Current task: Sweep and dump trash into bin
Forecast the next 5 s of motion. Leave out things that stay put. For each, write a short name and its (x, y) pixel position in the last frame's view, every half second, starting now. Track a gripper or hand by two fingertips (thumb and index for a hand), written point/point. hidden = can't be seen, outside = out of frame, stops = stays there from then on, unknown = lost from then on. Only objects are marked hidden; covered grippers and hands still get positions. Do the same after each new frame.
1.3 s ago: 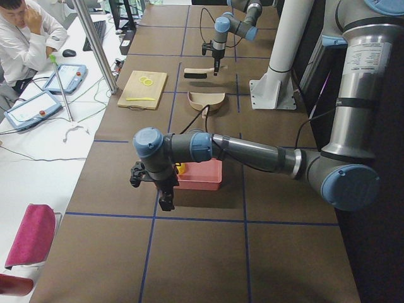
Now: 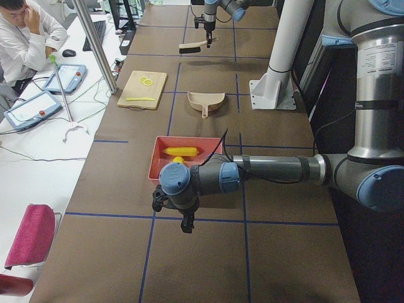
wooden hand brush with black bristles: (194, 47) (199, 32) (203, 29) (206, 29) (207, 29) stops
robot's right gripper: (208, 49)/(208, 47) (212, 32)/(212, 30) (216, 30)/(216, 28) (218, 31)/(218, 29) (217, 32)/(217, 27) (215, 26)/(214, 21) (212, 10)/(211, 5) (212, 4)/outside stops

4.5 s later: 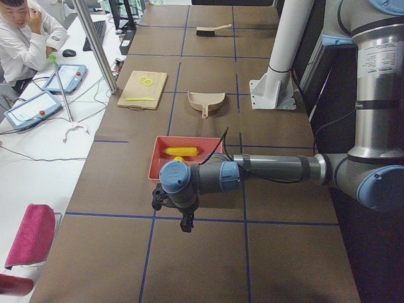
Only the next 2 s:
human hand: (27, 16)/(29, 8) (27, 17)/(29, 9) (28, 17)/(30, 9) (31, 17)/(34, 11) (38, 18)/(43, 13)

